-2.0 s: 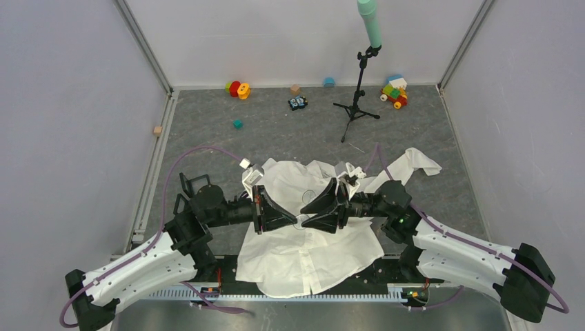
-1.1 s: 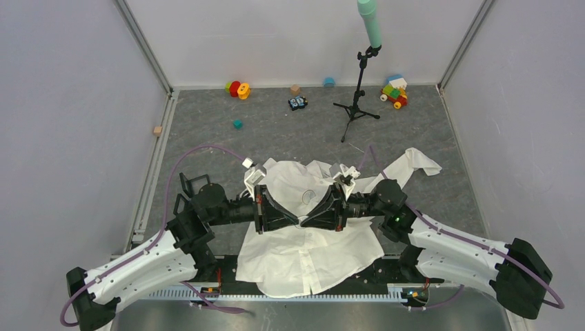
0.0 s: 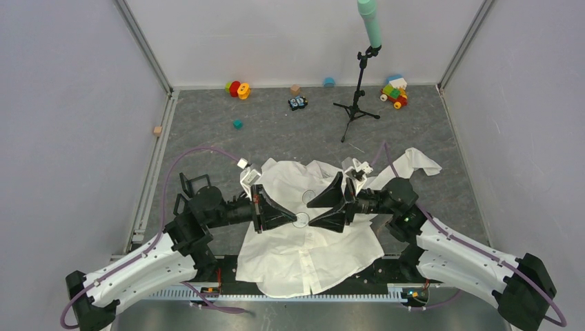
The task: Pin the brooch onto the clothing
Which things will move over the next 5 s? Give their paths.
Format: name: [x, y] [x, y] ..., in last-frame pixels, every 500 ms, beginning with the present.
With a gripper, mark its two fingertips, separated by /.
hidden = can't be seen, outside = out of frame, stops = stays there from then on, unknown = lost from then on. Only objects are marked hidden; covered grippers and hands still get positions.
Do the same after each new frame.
robot's right gripper: [309, 222]/[307, 205] [306, 218]/[306, 217] [306, 215]/[306, 215] [306, 214]/[306, 214] [306, 215]/[308, 205] [310, 217]/[319, 205] [313, 223]/[323, 211] [313, 218]/[322, 209] [316, 213]/[316, 213] [312, 216]/[312, 216] [310, 219]/[310, 219]

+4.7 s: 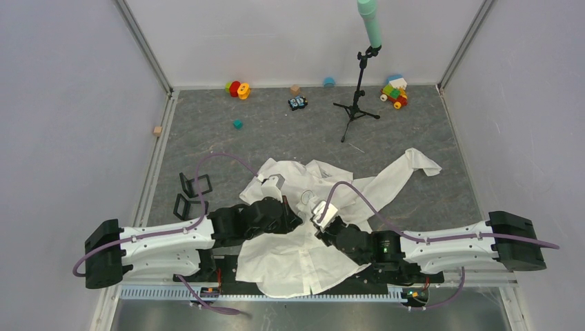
white shirt: [313, 227] [313, 227] [313, 227] [313, 227] [313, 227] [313, 230] [313, 234] [314, 236] stops
round silver-purple brooch: [300, 217] [300, 216] [301, 215] [301, 215] [302, 215] [301, 219] [301, 224] [301, 228] [300, 231] stops
round gold brooch: [308, 198] [309, 199] [309, 201] [310, 201] [310, 203] [310, 209] [310, 216] hidden hidden hidden hidden
robot's left gripper: [301, 219]/[301, 219] [302, 219]/[302, 219] [303, 217]/[303, 217] [303, 217]/[303, 217] [302, 217]/[302, 217] [300, 217]/[300, 217] [298, 223]/[298, 223] [299, 233]/[299, 233] stops
robot's right gripper: [311, 217]/[311, 217] [310, 220]/[310, 220] [309, 221]/[309, 221] [310, 219]/[310, 219] [308, 219]/[308, 219] [302, 223]/[315, 209] [307, 224]/[316, 196] [303, 237]/[300, 215] [304, 240]/[300, 222] [302, 238]/[300, 228] [299, 236]/[298, 231]

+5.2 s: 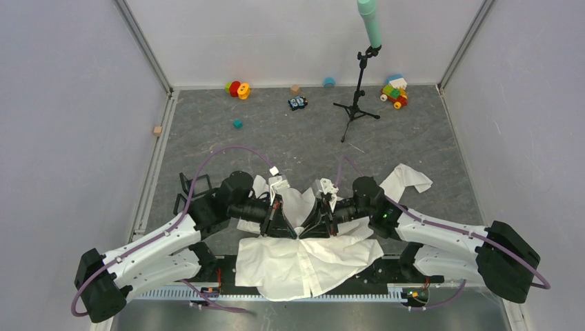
white shirt: [314, 240] [314, 240] [314, 239] [314, 239] [313, 239] [313, 239] [313, 239] [313, 237] [309, 198] [303, 145] [302, 153]
round silver-purple brooch: [299, 232] [297, 230] [297, 226] [298, 226] [298, 232] [298, 232] [298, 232] [294, 238] [305, 215] [321, 180] [325, 189]
round gold brooch: hidden hidden hidden hidden [310, 224] [310, 224] [310, 224] [306, 228] [315, 207] [329, 175] [332, 183]
robot's left gripper: [297, 236]/[297, 236] [296, 235]/[296, 235] [296, 230]/[296, 230] [296, 225]/[298, 230] [280, 192]/[294, 203] [238, 190]/[263, 189] [242, 190]/[263, 188] [255, 189]/[255, 189] [235, 140]/[235, 140] [189, 111]/[189, 111] [174, 99]/[174, 99]
robot's right gripper: [299, 235]/[298, 231] [297, 232]/[297, 229] [298, 225]/[298, 223] [301, 222]/[303, 211] [314, 193]/[326, 175] [339, 200]/[360, 190] [338, 207]/[355, 200] [342, 201]/[342, 201] [355, 118]/[355, 118] [417, 66]/[417, 66] [437, 61]/[437, 61]

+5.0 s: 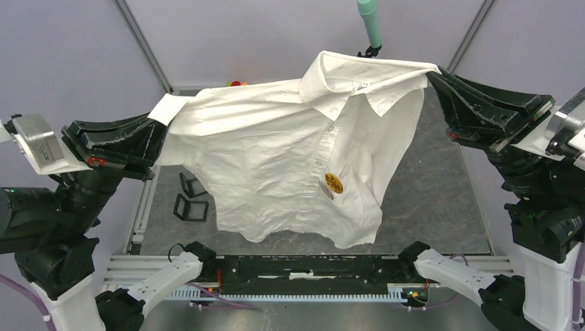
white shirt: [302, 149] [302, 192] [301, 221] [301, 221] [301, 221] [301, 221] [304, 203] [306, 189] stops
round silver-purple brooch: [326, 189] [315, 192] [306, 201] [306, 201] [306, 201] [306, 201] [310, 184] [313, 171] stops
round gold brooch: [334, 183] [321, 182] [310, 191] [310, 191] [310, 191] [310, 191] [313, 174] [315, 161] stops
robot's left gripper: [173, 102]/[173, 102] [221, 86]/[221, 86] [234, 125]/[258, 125] [239, 148]/[262, 144] [240, 158]/[262, 152] [234, 164]/[255, 156] [235, 149]/[254, 140] [239, 137]/[258, 128] [234, 129]/[254, 121] [198, 97]/[224, 87] [180, 140]/[208, 132]
robot's right gripper: [438, 63]/[438, 63] [375, 53]/[375, 53] [329, 111]/[353, 95] [368, 147]/[395, 141] [382, 171]/[406, 169] [392, 174]/[392, 174] [396, 158]/[396, 158] [398, 142]/[399, 142] [389, 133]/[413, 132] [408, 120]/[438, 120] [419, 145]/[452, 149]

